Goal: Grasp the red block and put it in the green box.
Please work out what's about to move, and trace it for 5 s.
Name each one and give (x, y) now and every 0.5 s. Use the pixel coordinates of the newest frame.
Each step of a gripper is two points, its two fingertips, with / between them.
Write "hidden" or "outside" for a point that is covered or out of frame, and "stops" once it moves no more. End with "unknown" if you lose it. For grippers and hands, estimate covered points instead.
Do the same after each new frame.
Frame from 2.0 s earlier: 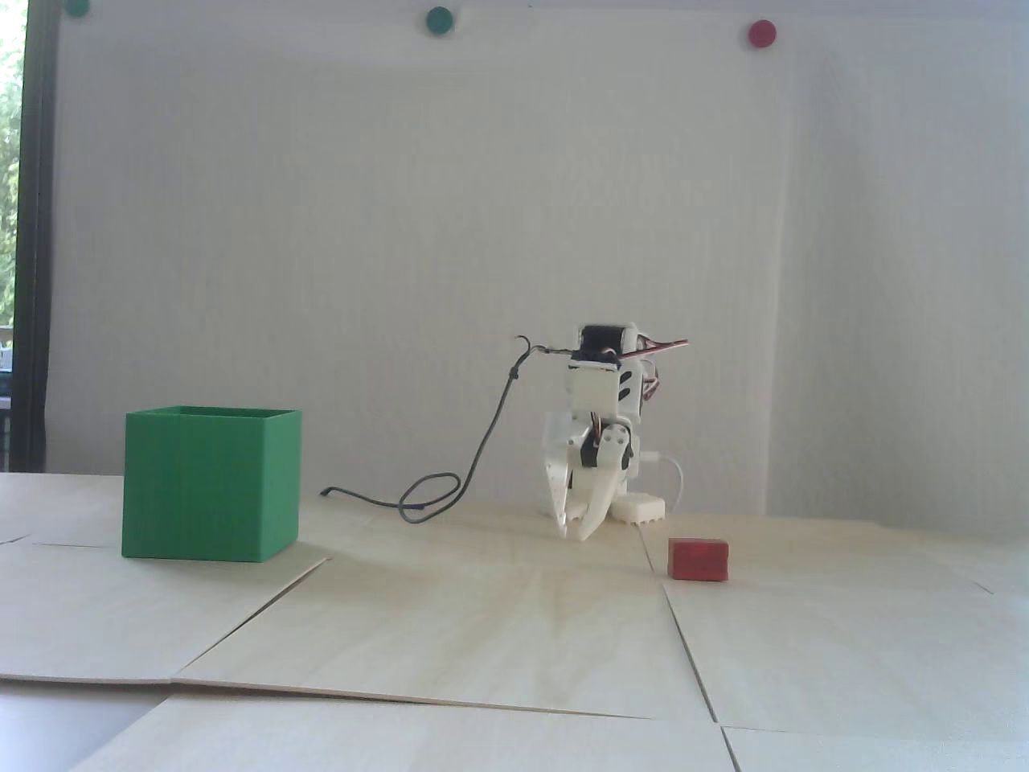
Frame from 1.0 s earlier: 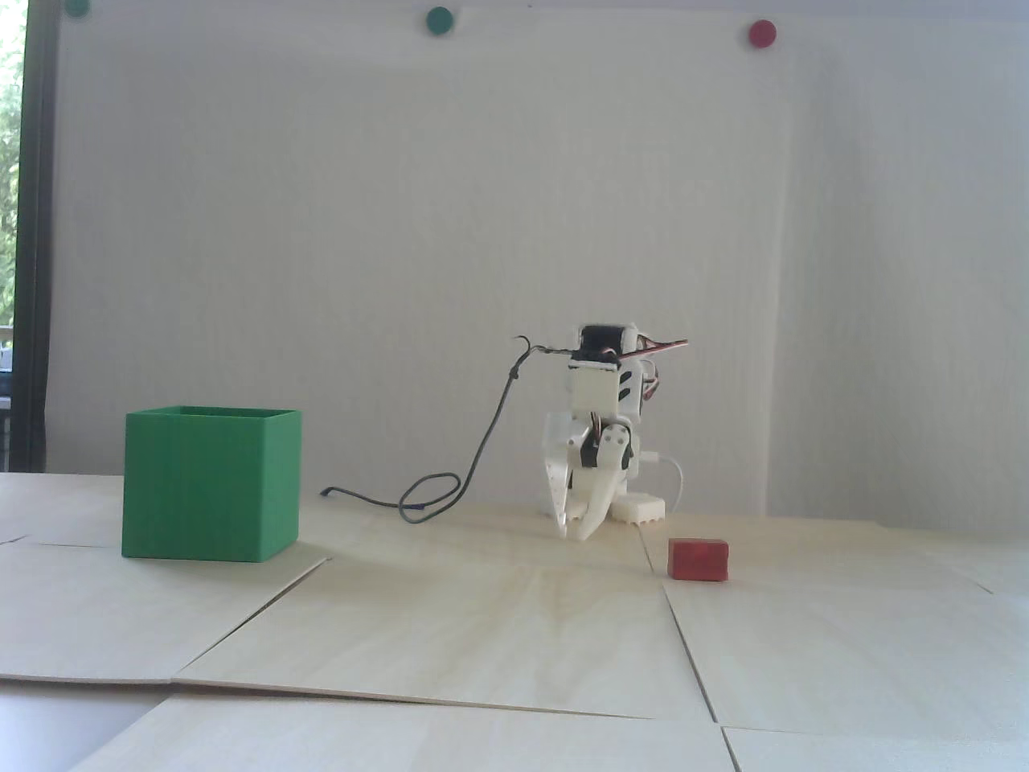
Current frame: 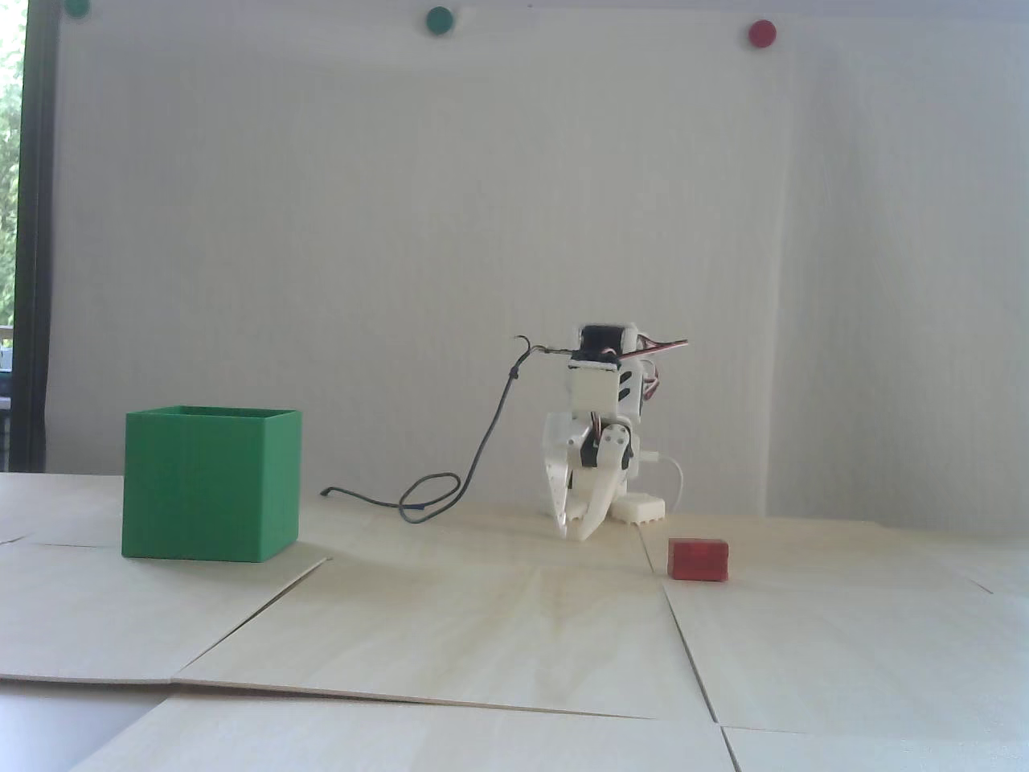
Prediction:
gripper: (593, 543)/(593, 543) (593, 543)/(593, 543) (593, 543)/(593, 543) (593, 543)/(593, 543) (630, 544)/(630, 544) (696, 441)/(696, 441) (735, 437)/(735, 437) (806, 499)/(806, 499) (783, 525)/(783, 525) (769, 525)/(769, 525) (690, 524)/(690, 524)

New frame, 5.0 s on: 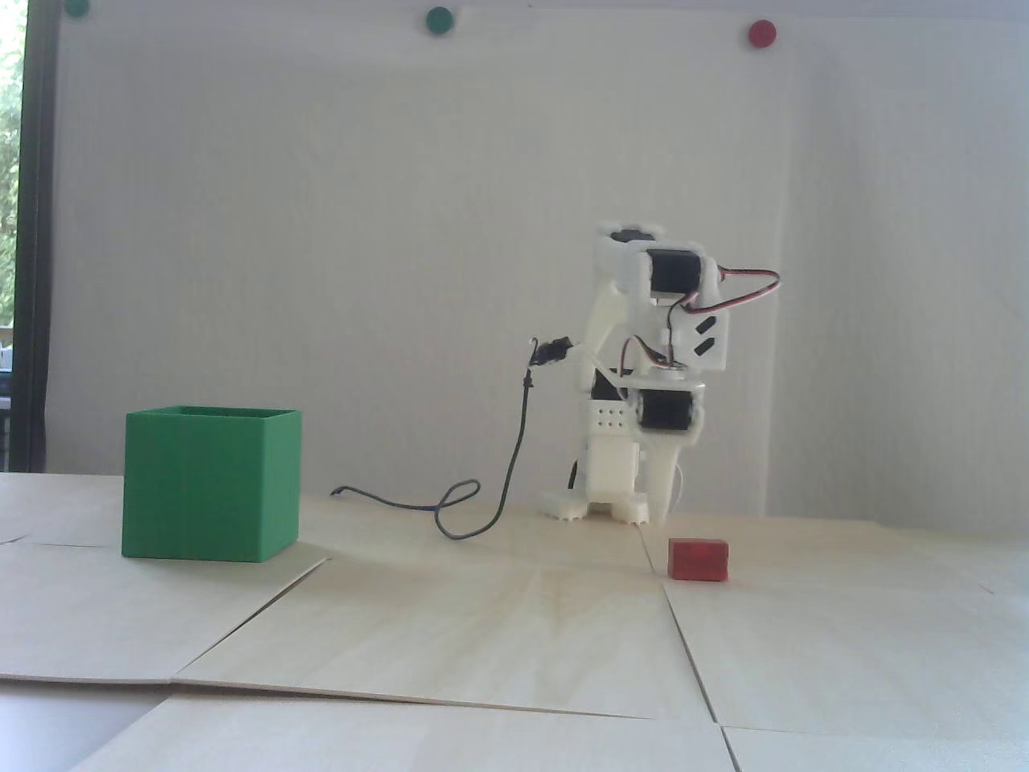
red block: (698, 560) (698, 560) (698, 560) (698, 560) (698, 560) (698, 560) (696, 558) (568, 421) (369, 362) (295, 311) (251, 275)
gripper: (690, 524)/(690, 524) (709, 514)/(709, 514) (748, 516)/(738, 516) (747, 517)/(698, 518) (716, 568)/(663, 570) (715, 569)/(684, 571) (718, 566)/(709, 567) (559, 443)/(548, 442) (338, 379)/(330, 377) (277, 302)/(270, 300) (238, 242)/(232, 239)

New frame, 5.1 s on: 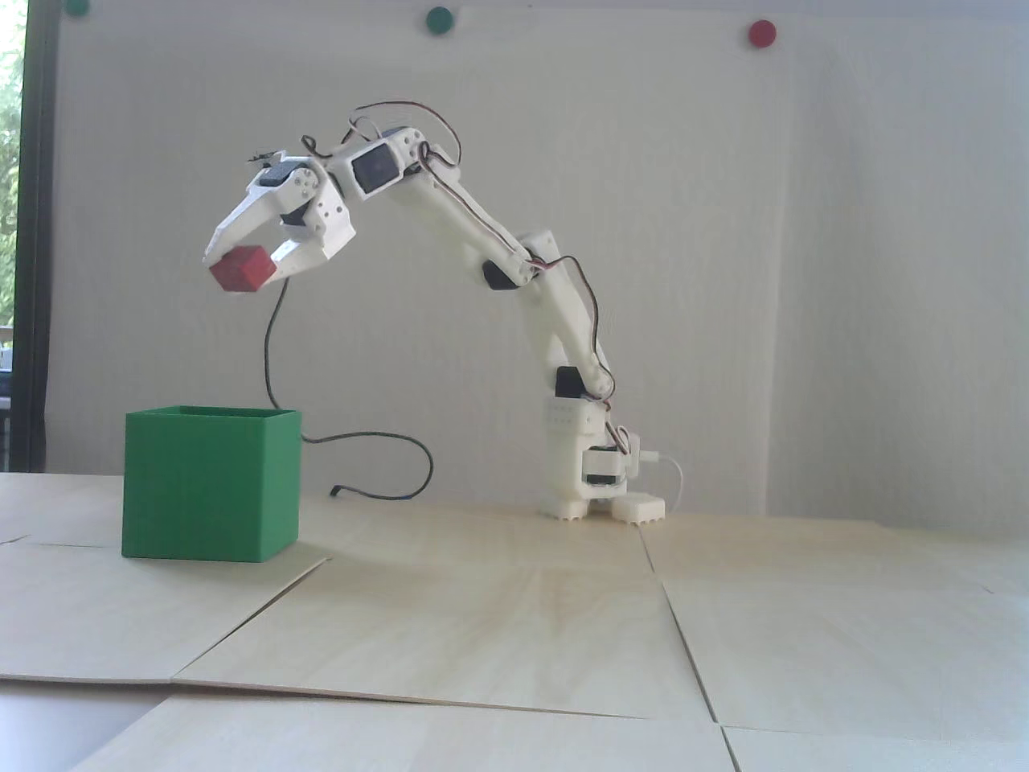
red block: (243, 269) (223, 352) hidden hidden hidden hidden hidden hidden hidden hidden hidden
gripper: (234, 260)/(227, 257) (222, 321)/(197, 307) (301, 380)/(301, 380) (351, 374)/(351, 374) (382, 281)/(382, 281) (406, 274)/(406, 274) (482, 217)/(482, 217) (508, 292)/(508, 291) (588, 384)/(588, 384) (606, 438)/(606, 438) (606, 463)/(606, 463)

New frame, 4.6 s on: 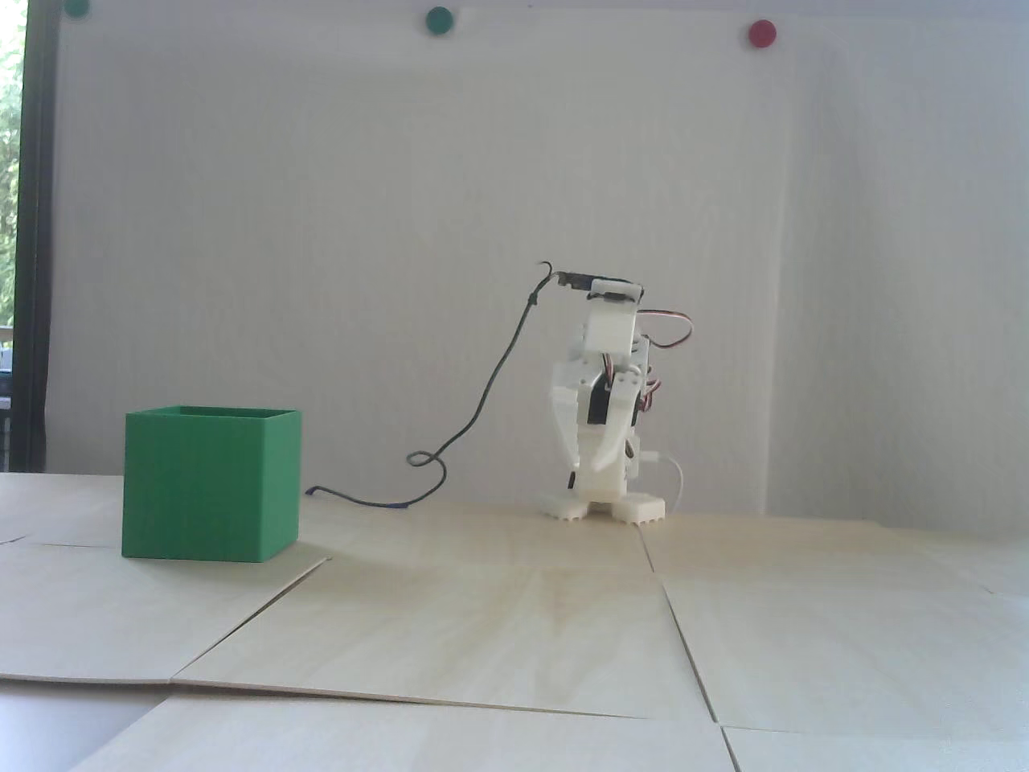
gripper: (608, 445)/(608, 445) (606, 476)/(606, 476) (603, 517)/(603, 517) stops

